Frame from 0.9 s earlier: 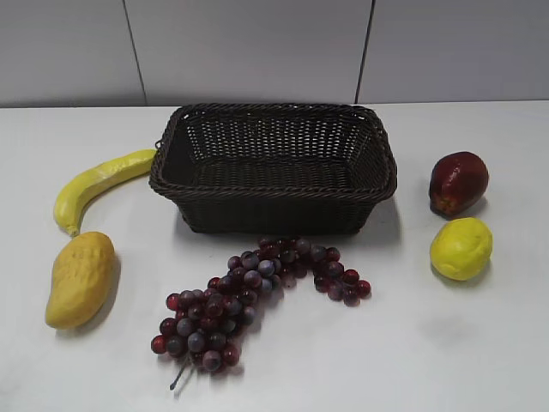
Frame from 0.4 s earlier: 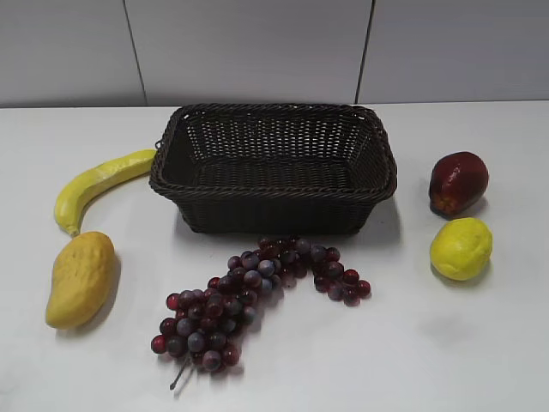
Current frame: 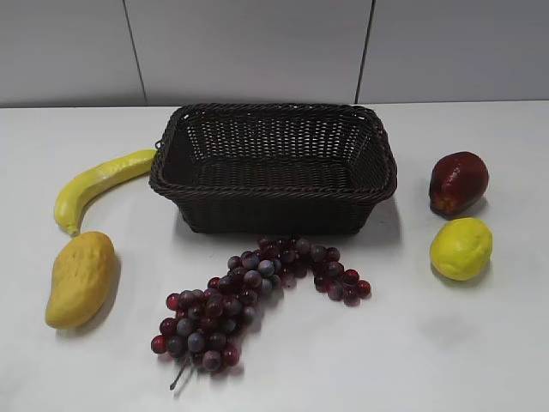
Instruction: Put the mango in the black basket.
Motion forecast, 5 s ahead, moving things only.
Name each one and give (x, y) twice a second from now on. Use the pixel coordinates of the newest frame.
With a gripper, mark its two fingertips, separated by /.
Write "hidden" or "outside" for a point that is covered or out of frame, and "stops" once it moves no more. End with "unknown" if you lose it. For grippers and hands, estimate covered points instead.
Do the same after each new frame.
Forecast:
yellow-orange mango: (80, 280) (80, 280) (79, 281) (79, 282) (78, 282) (85, 200) (119, 126) (216, 104) (238, 169) (245, 171) (245, 171)
robot's left gripper: outside outside outside (34, 257)/(89, 262) (65, 270)/(117, 275) (73, 267)/(114, 271) (117, 72)/(158, 71) (228, 101)/(265, 106) (232, 159)/(272, 166) (214, 63)/(262, 73) (56, 52)/(104, 75)

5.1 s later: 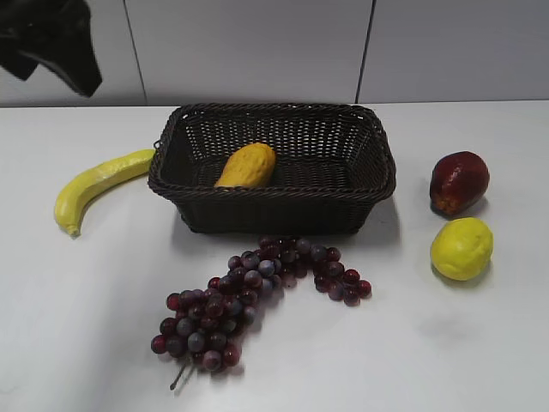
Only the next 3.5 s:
robot's left gripper: (37, 69)/(83, 91) outside outside outside outside outside stops

